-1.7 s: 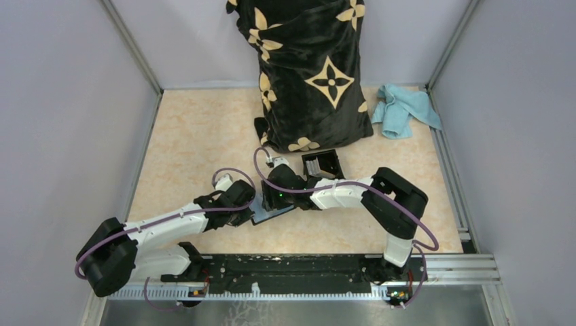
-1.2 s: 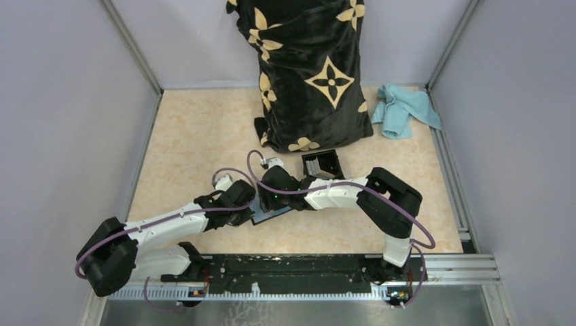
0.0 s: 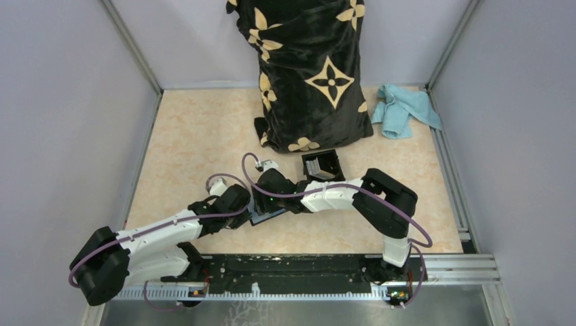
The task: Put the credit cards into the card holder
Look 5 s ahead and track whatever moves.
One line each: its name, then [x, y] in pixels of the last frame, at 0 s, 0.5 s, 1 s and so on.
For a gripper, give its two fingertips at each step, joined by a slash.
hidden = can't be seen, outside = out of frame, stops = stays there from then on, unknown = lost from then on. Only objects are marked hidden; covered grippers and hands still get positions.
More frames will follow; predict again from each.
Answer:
robot's left gripper: [250, 216]/[250, 216] [249, 216]/[249, 216] [247, 217]/[247, 217] [246, 217]/[246, 217] [246, 217]/[246, 217] [247, 217]/[247, 217] [247, 217]/[247, 217] [244, 218]/[244, 218] [238, 215]/[243, 211] [227, 207]/[246, 193] [230, 192]/[249, 181]
robot's right gripper: [255, 210]/[268, 205] [253, 213]/[266, 208] [255, 215]/[267, 210] [264, 209]/[271, 207] [268, 200]/[268, 200] [266, 203]/[266, 203] [264, 203]/[264, 203] [266, 202]/[267, 202] [267, 201]/[273, 198] [264, 185]/[287, 175] [290, 153]/[312, 150]

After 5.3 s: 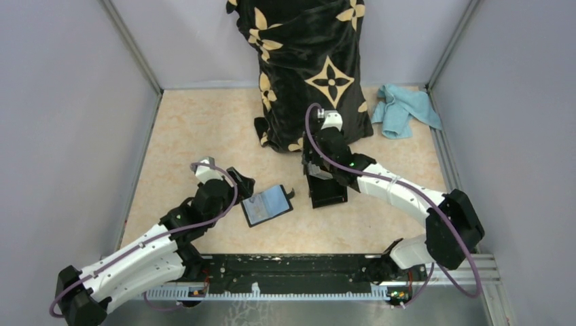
robot's left gripper: [233, 188]/[252, 180] [237, 188]/[255, 180] [239, 187]/[257, 181] [240, 187]/[257, 180] [241, 186]/[258, 180] [241, 186]/[259, 180] [242, 187]/[259, 181] [242, 188]/[259, 182] [242, 188]/[259, 182] [250, 182]/[268, 179] [269, 171]/[285, 176]
robot's right gripper: [304, 151]/[324, 149] [310, 158]/[329, 158] [311, 163]/[328, 164] [313, 165]/[326, 166] [311, 166]/[322, 167] [312, 166]/[318, 167] [311, 168]/[316, 168] [315, 167]/[318, 167] [327, 165]/[327, 165] [333, 161]/[333, 161] [332, 162]/[333, 162]

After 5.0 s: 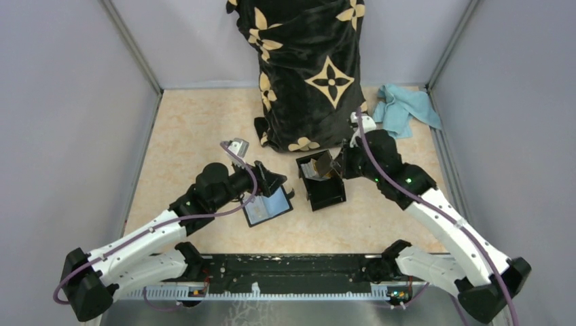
black credit card: [324, 163] [314, 194] [307, 202] [300, 203] [293, 200] [285, 193] [270, 190] [258, 198] [256, 204] stops
robot's left gripper: [270, 171]/[286, 177] [292, 181]/[301, 194] [299, 191]/[304, 205] [301, 197]/[303, 204] [296, 197]/[296, 197] [288, 186]/[288, 186] [271, 186]/[271, 186] [255, 195]/[255, 195] [255, 203]/[255, 203] stops
robot's right gripper: [332, 163]/[332, 163] [325, 189]/[325, 189] [318, 196]/[318, 196] [311, 196]/[311, 195] [307, 192]/[310, 191] [304, 189]/[312, 186] [290, 191]/[298, 187] [284, 200]/[289, 198] [282, 197]/[284, 196] stops

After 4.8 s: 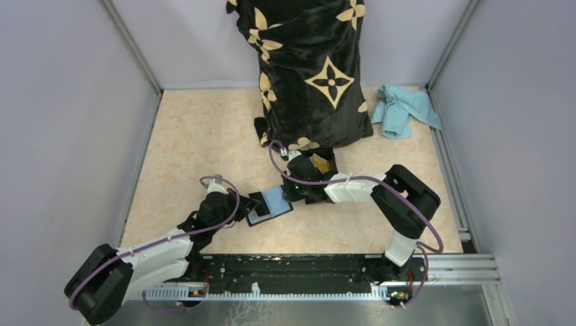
black credit card: [259, 204] [260, 205] [261, 205] [262, 205] [262, 205] [264, 205] [266, 205] [270, 207] [271, 208] [266, 212] [262, 213]
robot's left gripper: [258, 200]/[258, 200] [260, 203]/[260, 203] [260, 202]/[260, 202] [261, 202]/[261, 202] [261, 202]/[261, 202] [263, 202]/[263, 202] [267, 203]/[267, 203] [271, 205]/[277, 200] [270, 207]/[282, 201] [263, 212]/[278, 205] [259, 212]/[279, 204]

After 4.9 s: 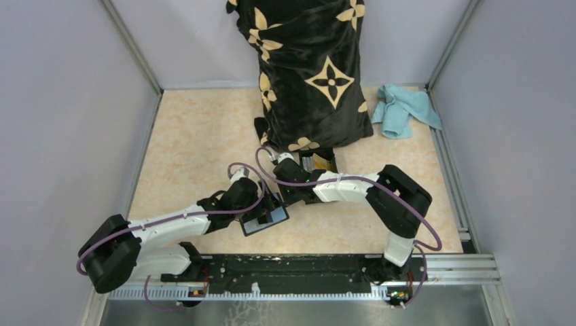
robot's left gripper: [260, 212]/[279, 203] [258, 212]/[278, 203] [258, 211]/[274, 204] [255, 212]/[268, 207] [255, 212]/[264, 208] [256, 212]/[264, 207] [258, 211]/[265, 207] [259, 210]/[266, 206] [258, 212]/[264, 207] [254, 214]/[264, 208] [247, 218]/[256, 209]
robot's right gripper: [285, 198]/[285, 198] [282, 199]/[283, 199] [278, 205]/[278, 205] [278, 208]/[278, 208] [276, 209]/[277, 209] [273, 210]/[273, 210] [275, 210]/[275, 210] [269, 208]/[269, 208] [272, 213]/[272, 213] [268, 212]/[268, 212] [266, 211]/[266, 211]

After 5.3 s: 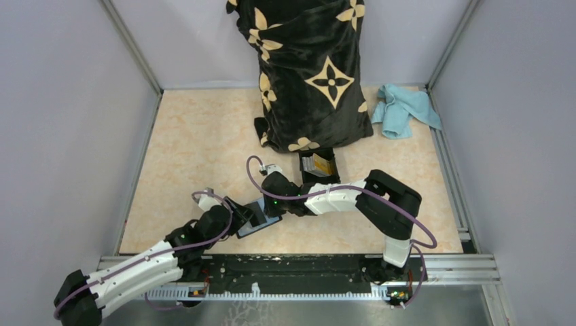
robot's left gripper: [245, 218]/[253, 210] [242, 217]/[246, 215] [245, 215]/[246, 215] [249, 215]/[249, 215] [248, 216]/[248, 216] [252, 214]/[252, 214] [254, 213]/[254, 213] [257, 211]/[257, 211] [255, 206]/[255, 206] [250, 214]/[250, 214] [255, 214]/[255, 214]
robot's right gripper: [266, 211]/[266, 211] [267, 211]/[267, 211] [272, 211]/[272, 211] [275, 211]/[276, 211] stops

